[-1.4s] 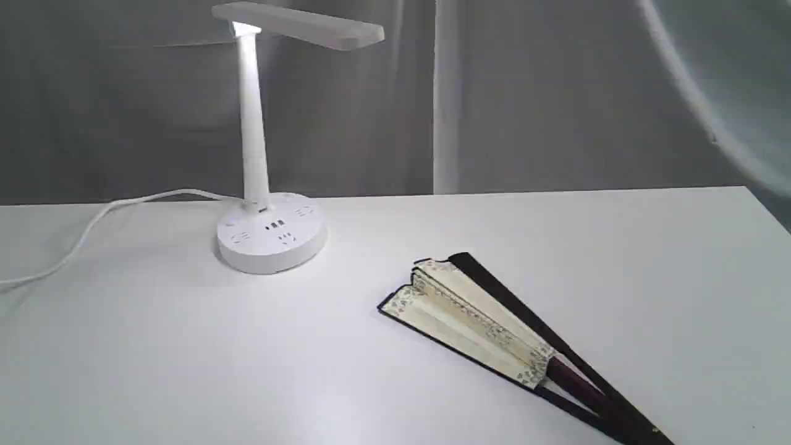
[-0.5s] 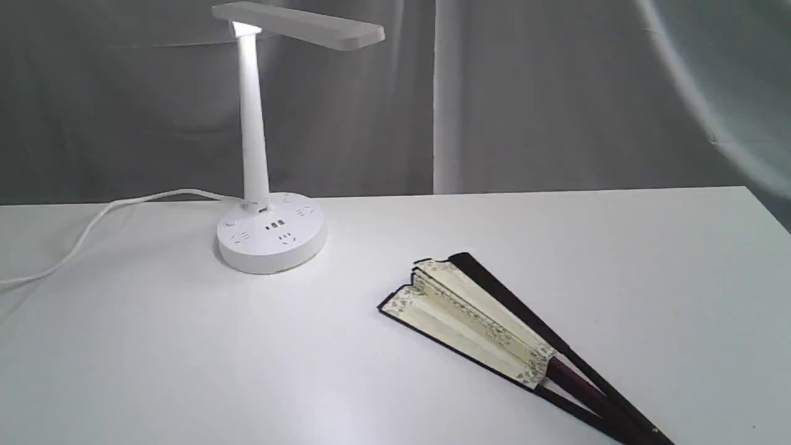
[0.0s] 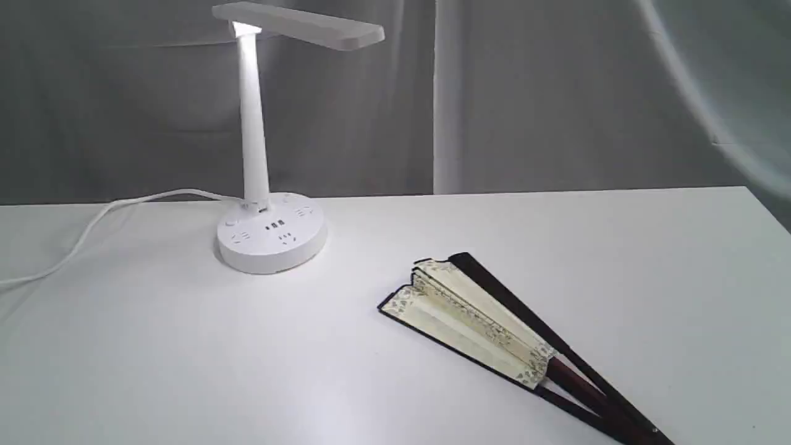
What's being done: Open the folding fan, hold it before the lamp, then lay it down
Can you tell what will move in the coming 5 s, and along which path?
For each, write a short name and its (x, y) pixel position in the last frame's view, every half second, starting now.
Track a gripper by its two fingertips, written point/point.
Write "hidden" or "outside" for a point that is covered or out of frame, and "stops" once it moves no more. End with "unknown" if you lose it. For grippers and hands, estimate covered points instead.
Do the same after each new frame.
cream paper folding fan: (509, 339) (509, 339) (509, 339) (509, 339) (509, 339) (509, 339) (509, 339) (509, 339) (509, 339) (509, 339) (492, 329)
robot's left gripper: outside outside outside (8, 296)/(8, 296) (117, 356)/(117, 356) (200, 391)/(200, 391) (217, 375)/(217, 375) (218, 378)/(219, 378) (226, 372)/(226, 372) stops
robot's right gripper: outside outside outside (707, 310)/(740, 316) (658, 363)/(686, 369) (581, 304)/(619, 317) (548, 306)/(581, 321) (543, 320)/(573, 336) (524, 329)/(550, 347) (524, 332)/(547, 346) (525, 337)/(534, 343)

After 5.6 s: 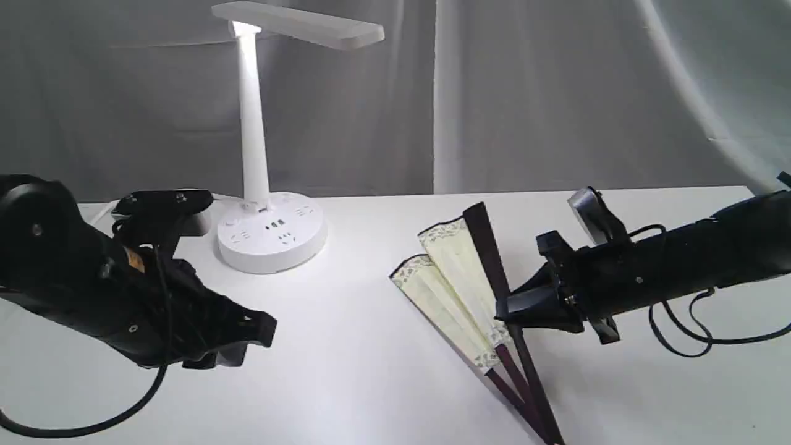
cream paper folding fan: (473, 311) (478, 265) (480, 225) (480, 225) (479, 223) (478, 219) (477, 215) (475, 211) (471, 213) (460, 225) (469, 238)
robot's left gripper: (220, 353)/(251, 355) (219, 300)/(252, 310) (209, 241)/(209, 241) (180, 246)/(180, 246) (238, 259)/(239, 259) (313, 256)/(332, 230) (379, 237)/(382, 201) (407, 228)/(403, 191) (426, 214)/(421, 177) (425, 200)/(424, 195) (425, 200)/(425, 198)
robot's right gripper: (498, 316)/(501, 320) (497, 264)/(500, 268) (500, 229)/(503, 232) (500, 227)/(503, 231) (500, 227)/(503, 231) (500, 227)/(503, 231) (497, 218)/(500, 222) (496, 212)/(498, 216) (493, 211)/(496, 215) (481, 223)/(484, 227) (478, 216)/(484, 226)

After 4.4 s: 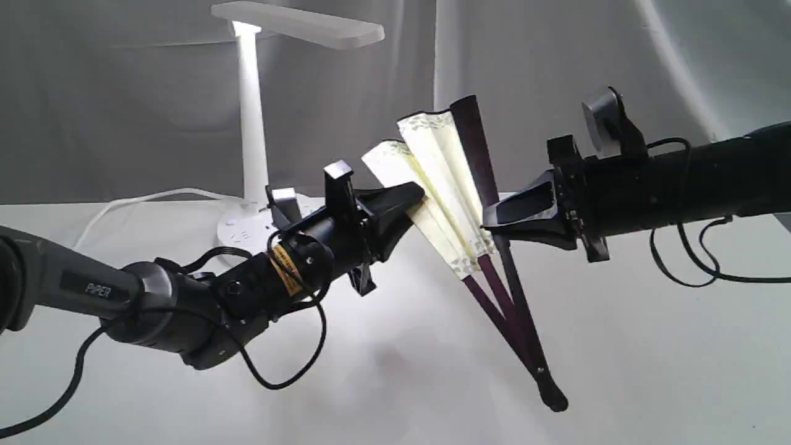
cream paper folding fan: (459, 222) (467, 236) (476, 249) (477, 250) (473, 242) (463, 218) (479, 195) (495, 183) (513, 190) (516, 203) (507, 196)
robot's left gripper: (425, 205)/(423, 189) (425, 199)/(424, 196) (440, 218)/(440, 217) (438, 226)/(438, 224) (430, 209)/(430, 208) (387, 211)/(387, 209) (363, 211)/(363, 209) (377, 224)/(376, 222) (375, 260)/(374, 258) (374, 296)/(374, 294) (376, 299)/(376, 297)
robot's right gripper: (482, 224)/(484, 228) (480, 220)/(483, 225) (475, 202)/(487, 225) (483, 206)/(486, 211) (484, 200)/(487, 205) (514, 181)/(516, 187) (579, 160)/(581, 167) (651, 155)/(652, 163) (701, 155)/(701, 164) (743, 160)/(743, 170) (752, 164)/(752, 174)

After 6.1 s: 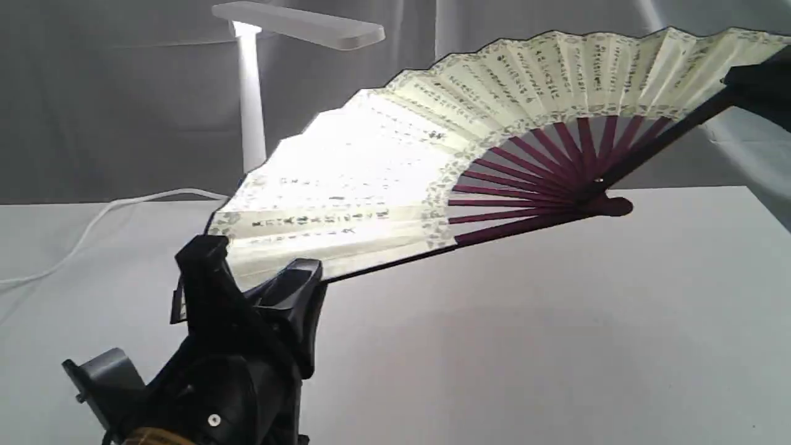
cream paper folding fan: (470, 153) (428, 117) (400, 108) (376, 106) (369, 106) (375, 119) (368, 117) (362, 114) stops
robot's left gripper: (313, 277)/(312, 275) (250, 253)/(249, 250) (202, 236)/(200, 233) (192, 243)/(190, 241) (182, 244)/(180, 242) (179, 250)/(177, 247) (162, 237)/(160, 234) (148, 227)/(146, 224) stops
robot's right gripper: (731, 82)/(730, 93) (707, 36)/(706, 47) (680, 11)/(677, 24) (669, 12)/(667, 24) (663, 13)/(660, 25) (658, 34)/(656, 46) (653, 41)/(651, 53) stops

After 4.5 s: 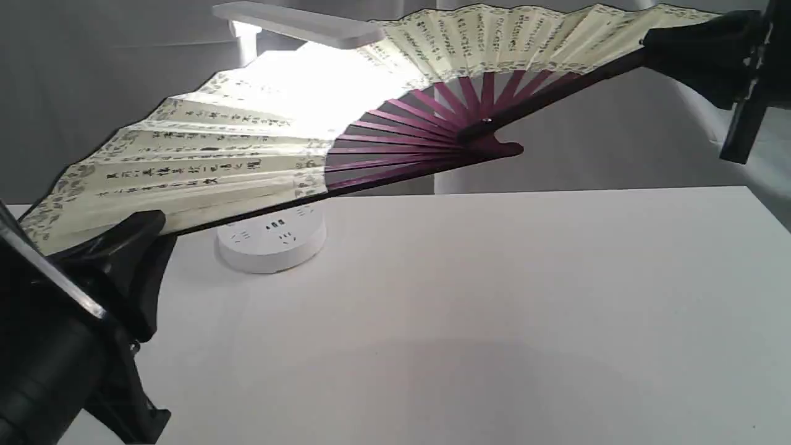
cream paper folding fan: (362, 114) (361, 115) (399, 168) (444, 223) (477, 262) (507, 297) (512, 288) (510, 298) (518, 321) (524, 346) (520, 352)
robot's left gripper: (148, 227)/(146, 224) (147, 229)/(145, 227) (188, 283)/(187, 281) (244, 322)/(243, 320) (312, 341)/(311, 339) (340, 366)/(340, 364) (351, 344)/(350, 342) (356, 362)/(356, 360) (351, 385)/(351, 367) (363, 417)/(361, 351) (357, 430)/(357, 359)
robot's right gripper: (650, 42)/(648, 53) (649, 44)/(648, 55) (644, 93)/(645, 103) (665, 155)/(668, 165) (716, 217)/(720, 227) (713, 267)/(717, 277) (711, 285)/(715, 296) (709, 294)/(714, 304) (709, 325)/(715, 337) (719, 351)/(762, 402) (752, 338)/outside

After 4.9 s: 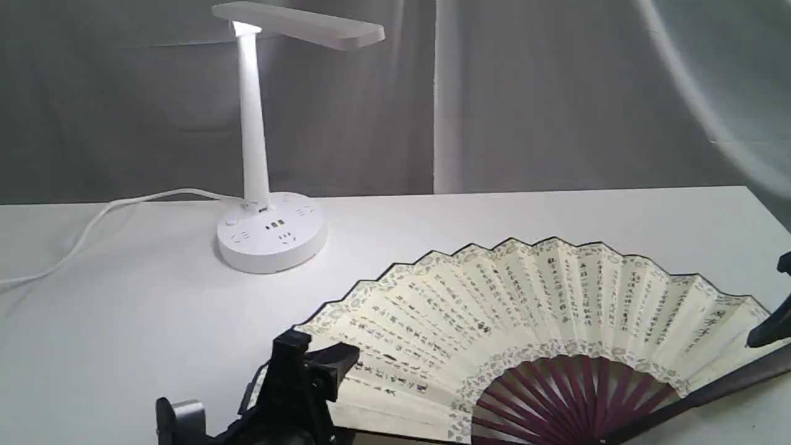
robot's left gripper: (357, 425)/(356, 355) (319, 433)/(344, 371) (288, 441)/(342, 405) (235, 359)/(266, 348) (147, 313)/(154, 312) (4, 351)/(10, 351) outside outside outside outside outside
robot's right gripper: (749, 342)/outside (761, 326)/outside (762, 326)/outside (701, 333)/(734, 354) (682, 355)/(682, 355) (712, 377)/(712, 377) (700, 364)/(700, 364) (769, 322)/(769, 322) (785, 308)/(785, 308) outside outside

